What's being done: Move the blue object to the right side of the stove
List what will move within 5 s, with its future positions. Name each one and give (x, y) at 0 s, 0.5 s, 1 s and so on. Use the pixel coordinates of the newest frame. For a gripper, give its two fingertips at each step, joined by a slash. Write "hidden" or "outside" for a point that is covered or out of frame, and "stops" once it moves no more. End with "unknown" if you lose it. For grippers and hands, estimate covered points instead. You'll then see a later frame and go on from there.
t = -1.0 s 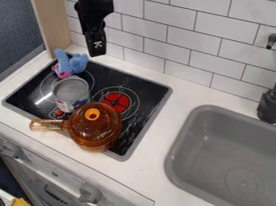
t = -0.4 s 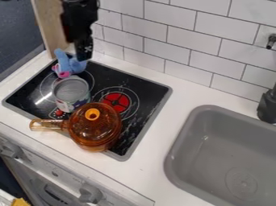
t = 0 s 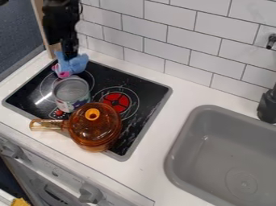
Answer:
blue plush toy: (70, 65) (71, 66) (72, 68) (71, 65) (70, 63) (69, 41) (107, 49) (137, 81) (154, 106) (152, 118) (153, 115)
black robot gripper: (71, 59)/(62, 49) (71, 67)/(60, 56) (74, 72)/(62, 61) (72, 69)/(65, 63) (69, 67)/(65, 61) (69, 43)/(64, 37) (107, 50)/(102, 45) (136, 82)/(131, 76) (153, 107)/(148, 101) (152, 121)/(146, 111) (155, 117)/(142, 101)

